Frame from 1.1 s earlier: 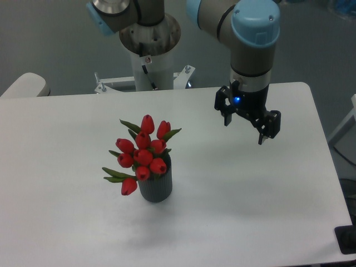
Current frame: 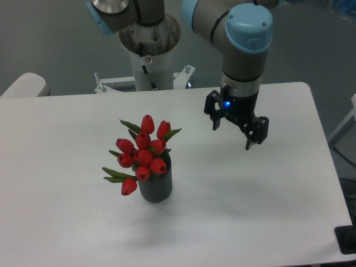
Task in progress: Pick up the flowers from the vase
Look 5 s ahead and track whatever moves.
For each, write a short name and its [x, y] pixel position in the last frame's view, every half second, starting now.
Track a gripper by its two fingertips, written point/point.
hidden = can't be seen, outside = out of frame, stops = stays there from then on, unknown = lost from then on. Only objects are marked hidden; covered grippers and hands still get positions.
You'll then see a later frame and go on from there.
gripper: [251, 145]/[220, 127] [211, 143]/[183, 124] [180, 141]/[154, 120] [178, 147]/[151, 125] [178, 157]/[151, 135] [177, 161]/[151, 139] [170, 164]/[145, 141] [167, 168]/[142, 145] [166, 170]/[141, 146] [158, 172]/[134, 148] [154, 172]/[140, 157]

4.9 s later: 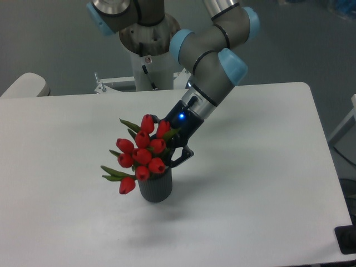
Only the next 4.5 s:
red tulip bouquet: [142, 155] [144, 156] [149, 154] [148, 137] [147, 121] [151, 98] [187, 93] [251, 128] [279, 158] [285, 170]
gripper: [156, 173]/[139, 155] [153, 170]/[142, 160] [156, 169]/[145, 158] [155, 155]/[142, 144] [155, 144]/[140, 133] [154, 124]/[137, 114] [192, 114]/[172, 104] [253, 146]/[233, 139] [275, 178]/[257, 170] [283, 185]/[266, 177]

